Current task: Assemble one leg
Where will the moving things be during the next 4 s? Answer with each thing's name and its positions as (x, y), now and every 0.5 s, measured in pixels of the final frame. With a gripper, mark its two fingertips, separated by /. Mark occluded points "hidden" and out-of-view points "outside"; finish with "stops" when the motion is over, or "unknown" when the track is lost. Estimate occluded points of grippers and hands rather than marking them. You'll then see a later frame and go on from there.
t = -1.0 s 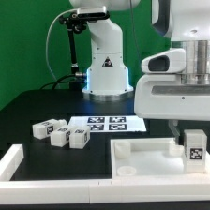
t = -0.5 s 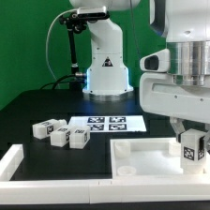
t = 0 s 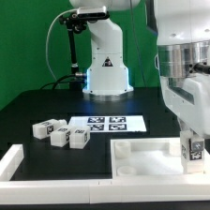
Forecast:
gripper: (190, 142)/(196, 148) (184, 141)/(206, 151) (177, 142)/outside (176, 148)/outside (186, 148)/(204, 150) (187, 145)/(197, 151) (192, 145)/(193, 152) (191, 145)/(190, 151) (194, 120)/(195, 130)

